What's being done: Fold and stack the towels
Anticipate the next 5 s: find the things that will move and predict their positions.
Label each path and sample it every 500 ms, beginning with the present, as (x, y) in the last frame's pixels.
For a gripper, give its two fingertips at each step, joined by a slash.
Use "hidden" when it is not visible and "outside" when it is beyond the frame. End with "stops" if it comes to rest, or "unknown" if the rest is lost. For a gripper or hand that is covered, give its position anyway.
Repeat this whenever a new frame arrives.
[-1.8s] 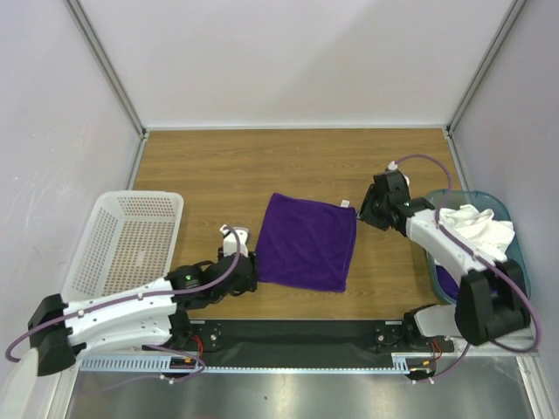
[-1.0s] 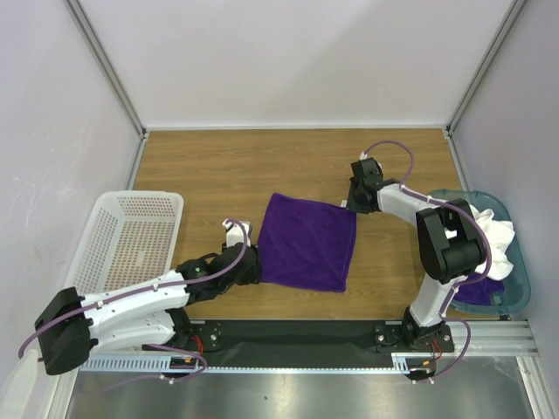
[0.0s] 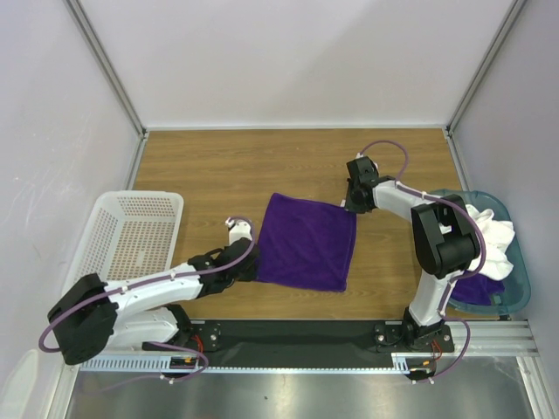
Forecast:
robot's left gripper: (251, 267)/(255, 267) (254, 270)/(255, 270) (256, 267)/(257, 267) (259, 264)/(259, 264) (260, 263)/(260, 263) (261, 263)/(261, 263) (254, 262)/(262, 263) (265, 206)/(276, 206) (295, 199)/(298, 199) (289, 196)/(291, 195) (289, 193)/(291, 193)
robot's right gripper: (351, 210)/(351, 210) (354, 208)/(354, 208) (358, 208)/(358, 208) (360, 204)/(360, 204) (364, 208)/(364, 208) (367, 207)/(367, 207) (358, 199)/(375, 203) (338, 213)/(351, 216) (347, 226)/(353, 228) (349, 231)/(354, 233) (350, 232)/(356, 234)

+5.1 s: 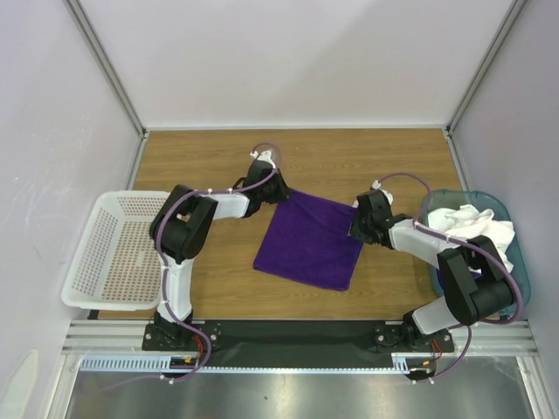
purple towel with white tag: (312, 240) (312, 239) (312, 239) (313, 238) (314, 241) (315, 246) (316, 251) (308, 244) (300, 239) stops
robot's left gripper: (289, 193)/(292, 193) (274, 192)/(282, 192) (248, 255)/(255, 254) (244, 265)/(252, 263) (250, 259)/(257, 258) (261, 234)/(266, 234) (263, 253)/(265, 253) (257, 233)/(258, 233) (256, 213)/(257, 213) (262, 190)/(265, 190) (257, 212)/(259, 211)
robot's right gripper: (349, 232)/(356, 235) (342, 184)/(356, 189) (357, 212)/(367, 216) (361, 211)/(367, 214) (364, 213)/(368, 215) (372, 235)/(374, 237) (370, 248)/(373, 250) (364, 251)/(366, 253) (349, 263)/(358, 269) (344, 214)/(358, 220) (330, 189)/(336, 191)

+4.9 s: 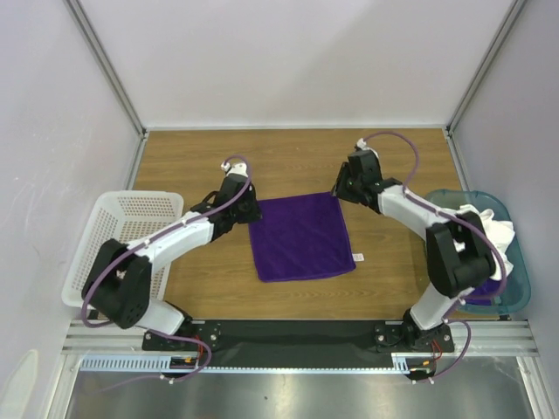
purple towel with white tag: (300, 237) (303, 235) (306, 232) (311, 233) (311, 233) (311, 233) (311, 233) (311, 233) (311, 233) (311, 231) (311, 223)
robot's left gripper: (257, 211)/(260, 211) (257, 202)/(259, 202) (259, 197)/(260, 197) (267, 178)/(271, 178) (244, 231)/(259, 228) (252, 261)/(266, 255) (259, 265)/(270, 259) (263, 263)/(265, 262) (265, 262)/(265, 262) (260, 261)/(260, 261) (259, 243)/(259, 243)
robot's right gripper: (332, 192)/(341, 194) (329, 201)/(330, 201) (339, 197)/(340, 197) (349, 204)/(352, 205) (349, 197)/(371, 207) (357, 247)/(377, 260) (352, 255)/(371, 268) (347, 259)/(365, 273) (349, 266)/(358, 274) (353, 270)/(353, 270) (356, 254)/(356, 254)

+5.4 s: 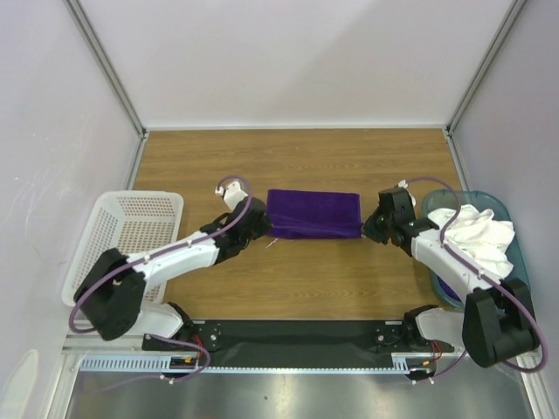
purple towel with white tag: (314, 215) (314, 213) (315, 211) (315, 209) (316, 207) stops
robot's left gripper: (267, 220)/(267, 220) (267, 208)/(267, 208) (269, 207)/(269, 207) (269, 204)/(269, 204) (270, 201)/(271, 200) (262, 186)/(273, 178) (255, 178)/(275, 170) (285, 195)/(298, 193) (279, 195)/(291, 193) (262, 186)/(281, 185) (259, 207)/(277, 204)
robot's right gripper: (361, 230)/(361, 230) (360, 212)/(360, 212) (360, 212)/(360, 212) (359, 205)/(359, 205) (357, 199)/(364, 204) (351, 178)/(360, 187) (353, 168)/(366, 178) (340, 180)/(351, 186) (342, 188)/(353, 193) (344, 177)/(364, 185) (360, 185)/(382, 195)

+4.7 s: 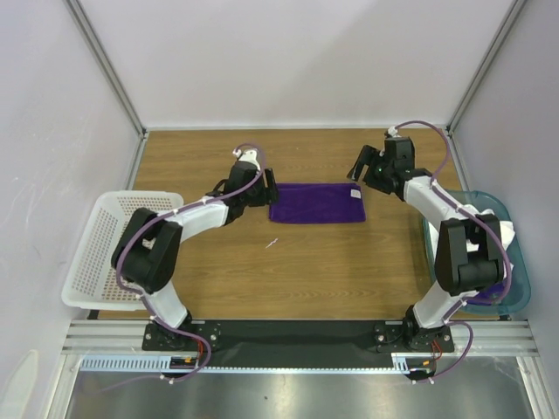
purple towel with white tag: (316, 203) (316, 203) (316, 203) (310, 204) (294, 201) (267, 187) (233, 179) (207, 175) (185, 176) (161, 187) (154, 204)
white perforated basket: (125, 249) (125, 249) (125, 249) (125, 249) (125, 249) (125, 249) (123, 252) (121, 254) (121, 254) (120, 255) (118, 259)
robot's left gripper: (259, 196)/(279, 194) (262, 208)/(278, 204) (273, 204)/(277, 203) (268, 203)/(268, 203) (253, 195)/(253, 195) (228, 189)/(228, 189) (190, 184)/(190, 184) (168, 170)/(168, 170) (150, 162)/(150, 162) (130, 187)/(130, 187) (130, 226)/(130, 226)
robot's right gripper: (349, 176)/(370, 184) (364, 184)/(387, 194) (370, 188)/(392, 199) (359, 201)/(380, 212) (324, 207)/(342, 218) (292, 174)/(307, 186) (240, 151)/(255, 161) (287, 128)/(307, 139) (283, 173)/(304, 181) (280, 177)/(300, 185) (283, 187)/(304, 194)

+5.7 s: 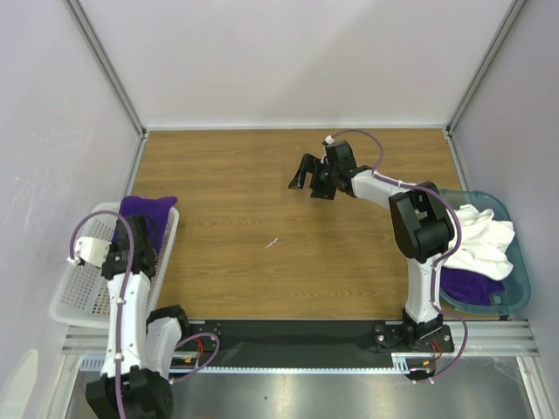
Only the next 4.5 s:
purple towel with white tag: (144, 227) (139, 246) (134, 269) (134, 274) stops
robot's left gripper: (124, 265)/(124, 265) (121, 290)/(121, 290) (111, 296)/(111, 296) (99, 303)/(102, 270) (106, 246)/(121, 215) (134, 257)/(142, 228) (137, 263)/(143, 234) (119, 176)/(146, 156) (209, 175)/(237, 177) (218, 185)/(245, 188)
robot's right gripper: (290, 187)/(311, 195) (291, 186)/(312, 194) (292, 184)/(312, 192) (293, 184)/(313, 192) (303, 173)/(324, 181) (324, 156)/(349, 165) (334, 159)/(361, 168) (384, 145)/(412, 160) (470, 186)/(492, 215) (474, 219)/(489, 248)

